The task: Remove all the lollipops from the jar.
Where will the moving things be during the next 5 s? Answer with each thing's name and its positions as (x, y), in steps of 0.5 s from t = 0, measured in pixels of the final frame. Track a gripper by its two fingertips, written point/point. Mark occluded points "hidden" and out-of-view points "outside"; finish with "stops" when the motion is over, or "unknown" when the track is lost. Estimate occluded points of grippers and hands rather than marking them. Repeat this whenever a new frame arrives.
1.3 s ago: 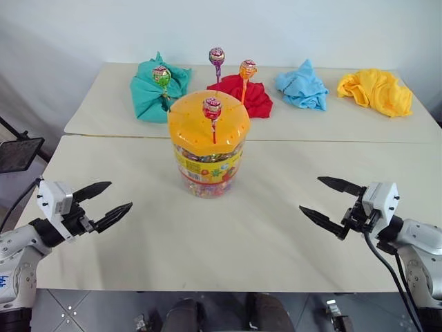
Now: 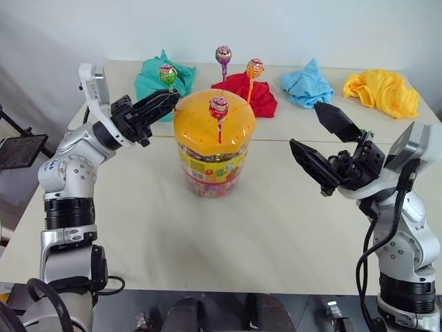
green lollipop: (169, 82) (152, 112) (133, 156) (114, 201) (108, 202) (108, 202) (104, 204) stops
orange lollipop: (253, 77) (253, 78) (251, 77) (249, 76) (246, 73) (270, 65) (326, 179) (329, 215) (327, 216) stops
red lollipop: (219, 115) (221, 116) (219, 115) (217, 114) (213, 114) (214, 115) (206, 115) (208, 114) (208, 120) (249, 98) (333, 124)
purple lollipop: (224, 64) (224, 64) (221, 63) (218, 63) (213, 63) (215, 63) (207, 64) stops
left gripper: (176, 90)/(180, 95) (147, 107)/(154, 112) (112, 134)/(124, 144) (78, 161)/(95, 176) (93, 125)/(105, 146) (115, 126)/(124, 151) (142, 164)/(147, 199) (123, 149)/(133, 177) (119, 144)/(131, 170) (129, 146)/(140, 175) (150, 159)/(157, 195)
right gripper: (314, 104)/(290, 140) (303, 107)/(281, 143) (290, 109)/(270, 145) (276, 111)/(259, 147) (255, 77)/(241, 94) (265, 68)/(260, 71) (323, 177)/(320, 182) (276, 136)/(272, 152) (219, 123)/(217, 136) (227, 100)/(226, 107) (315, 124)/(313, 129)

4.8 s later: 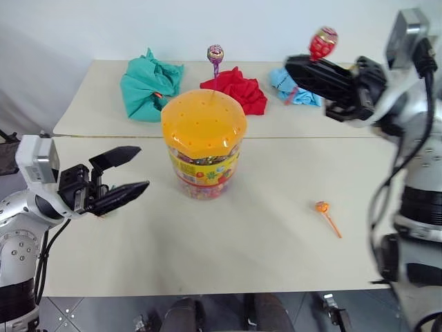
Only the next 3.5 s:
red lollipop: (314, 58) (342, 190) (309, 192) (313, 194) (307, 191) (308, 191) (310, 193) (311, 193)
purple lollipop: (215, 64) (202, 64) (204, 64) (213, 64) (202, 64) (217, 52) (293, 59) (330, 183)
left gripper: (141, 149)/(150, 183) (152, 166)/(158, 203) (121, 149)/(133, 176) (113, 140)/(126, 159) (109, 134)/(122, 152) (111, 136)/(123, 156) (128, 151)/(137, 179) (149, 178)/(155, 214)
right gripper: (287, 59)/(285, 65) (337, 178)/(333, 187) (298, 120)/(287, 145) (226, 65)/(215, 83) (205, 75)/(199, 82) (214, 59)/(211, 64) (290, 59)/(286, 64) (333, 171)/(326, 185)

